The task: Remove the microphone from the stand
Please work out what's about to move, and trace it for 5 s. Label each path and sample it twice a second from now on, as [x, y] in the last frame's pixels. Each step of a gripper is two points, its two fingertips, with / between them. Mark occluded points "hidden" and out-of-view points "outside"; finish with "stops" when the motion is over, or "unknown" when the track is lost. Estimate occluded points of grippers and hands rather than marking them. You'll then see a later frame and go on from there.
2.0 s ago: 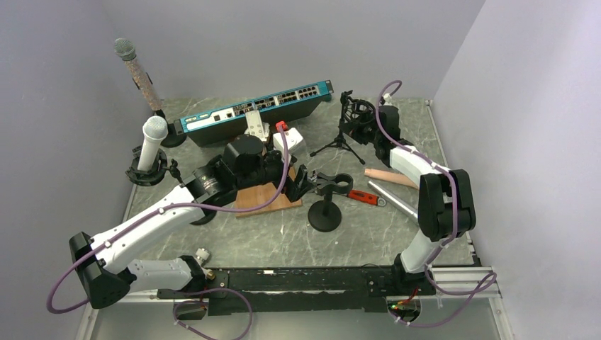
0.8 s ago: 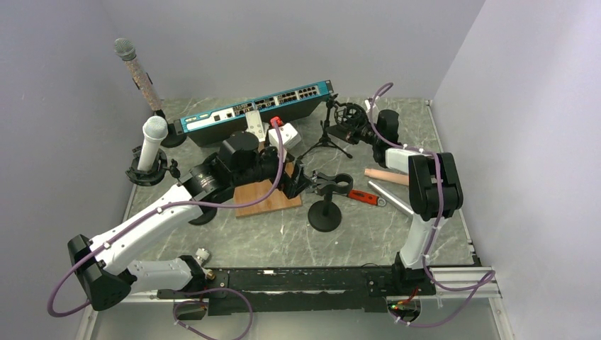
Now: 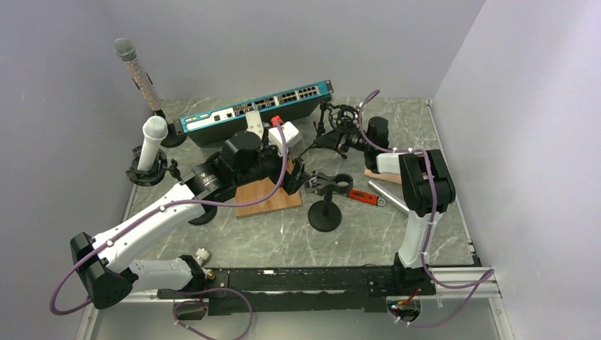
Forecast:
robot's right gripper: [315, 140]/[317, 142] [312, 146]/[315, 154] [315, 128]/[317, 136] [316, 126]/[317, 131] [317, 127]/[319, 129] [317, 128]/[320, 130] [319, 134]/[328, 146] [320, 127]/[325, 139] [320, 127]/[322, 131] [321, 128]/[323, 129] [320, 125]/[327, 133]

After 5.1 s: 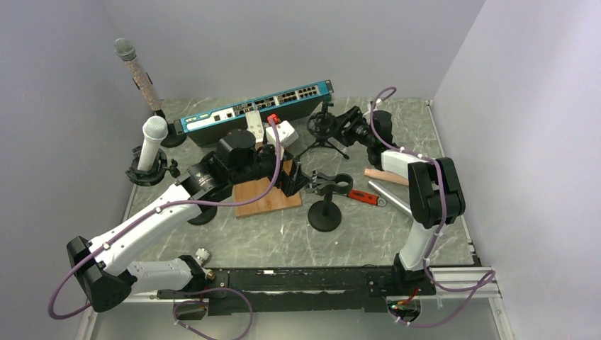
white microphone: [151, 144] [151, 144] [151, 144] [151, 144] [151, 144] hidden hidden hidden hidden [148, 113] [201, 140]
robot's left gripper: [293, 158]/[311, 179] [292, 157]/[310, 178] [289, 154]/[308, 175] [286, 151]/[306, 172] [278, 148]/[300, 170] [174, 123]/[214, 135] [133, 133]/[177, 137] [132, 126]/[171, 127] [140, 125]/[161, 125] [120, 101]/[146, 99] [201, 114]/[218, 122]
robot's right gripper: [323, 123]/[328, 131] [327, 131]/[333, 140] [336, 138]/[351, 147] [339, 148]/[359, 158] [345, 155]/[367, 161] [346, 157]/[367, 161] [344, 162]/[365, 164] [345, 162]/[366, 164] [346, 162]/[366, 164] [344, 162]/[365, 164] [339, 153]/[358, 153]

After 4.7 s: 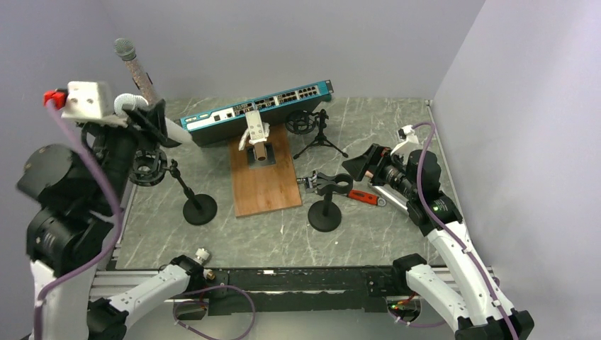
white microphone: [150, 118] [237, 156] [264, 174] [267, 181] [270, 180] [290, 165] [355, 119] [399, 132] [397, 145] [396, 157] [395, 161]
robot's left gripper: [139, 97]/[164, 98] [243, 133]/[254, 139] [266, 155]/[273, 159] [266, 157]/[274, 161] [267, 158]/[274, 162] [240, 146]/[260, 155] [191, 139]/[221, 145] [191, 140]/[223, 147] [192, 151]/[224, 157] [193, 156]/[224, 163] [193, 156]/[224, 163]
robot's right gripper: [344, 162]/[365, 164] [308, 162]/[321, 151] [265, 193]/[269, 179] [263, 186]/[266, 177] [260, 187]/[261, 184] [272, 179]/[275, 174] [348, 115]/[357, 118] [400, 127]/[405, 135] [397, 152]/[400, 158] [394, 161]/[396, 168] [391, 154]/[398, 170]

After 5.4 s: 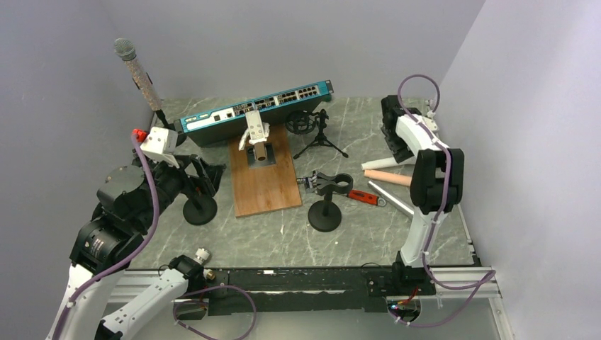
robot's left gripper: [193, 157]/[224, 164] [196, 161]/[226, 166] [189, 167]/[218, 172] [153, 175]/[185, 179] [141, 173]/[177, 180] [135, 174]/[172, 181] [137, 174]/[174, 181] [140, 174]/[176, 181] [142, 174]/[179, 181] stops
robot's right gripper: [392, 140]/[403, 161] [366, 130]/[389, 146] [316, 129]/[335, 135] [219, 157]/[238, 165] [175, 158]/[193, 166] [168, 159]/[184, 166] [168, 166]/[184, 172] [171, 167]/[182, 171] [171, 167]/[182, 171] [173, 174]/[188, 174] [175, 176]/[194, 173]

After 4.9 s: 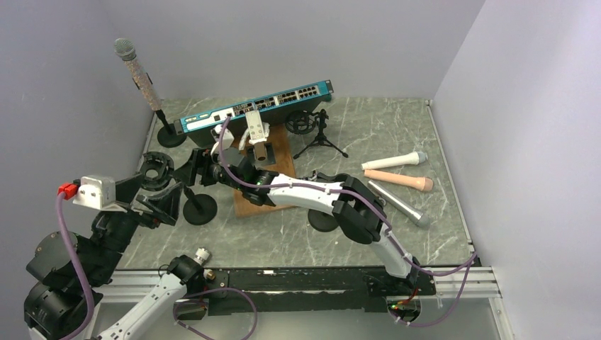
round-base stand with shock mount: [177, 187] [180, 191] [180, 191] [180, 191] [181, 189] [194, 194] [234, 210] [260, 219] stops
robot's left gripper: [145, 174]/[181, 181] [150, 175]/[185, 182] [151, 175]/[186, 182] [152, 175]/[187, 182] [152, 175]/[187, 182] [143, 175]/[179, 182] [148, 176]/[181, 181] [185, 168]/[213, 172] [203, 168]/[230, 170] [185, 146]/[218, 148] [162, 117]/[199, 111]
robot's right gripper: [177, 176]/[196, 173] [179, 183]/[199, 179] [180, 185]/[204, 174] [187, 212]/[207, 192] [181, 200]/[196, 186] [196, 199]/[200, 195] [243, 217]/[248, 212] [265, 220]/[270, 215] [264, 229]/[282, 211] [256, 229]/[277, 204] [274, 226]/[295, 202]

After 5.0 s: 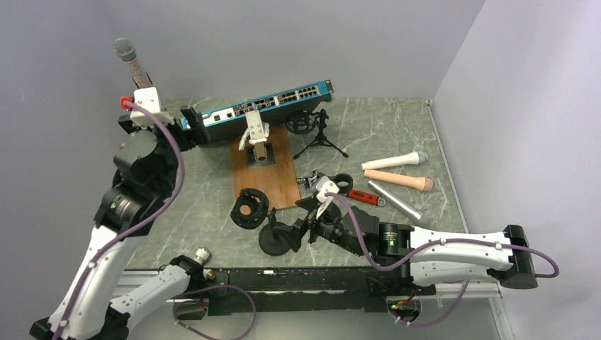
glittery microphone with silver head: [138, 74] [138, 74] hidden hidden hidden hidden hidden [183, 178] stops
round-base stand with clip: [164, 121] [164, 121] [164, 121] [164, 122] [164, 132] [184, 167] [201, 193] [208, 202] stops
robot's left gripper: [162, 119]/[199, 113] [140, 97]/[171, 84] [119, 87]/[149, 74] [128, 79]/[143, 73] [123, 97]/[136, 90] [139, 135]/[154, 129] [165, 158]/[180, 157] [186, 173]/[201, 177] [174, 171]/[207, 177] [166, 161]/[197, 165] [183, 160]/[196, 163]
robot's right gripper: [274, 226]/[295, 202] [275, 226]/[296, 201] [284, 222]/[304, 197] [291, 218]/[313, 195] [285, 221]/[307, 198] [279, 224]/[301, 201] [266, 223]/[289, 200] [243, 224]/[265, 199] [227, 226]/[249, 200] [226, 223]/[248, 197] [218, 207]/[230, 177]

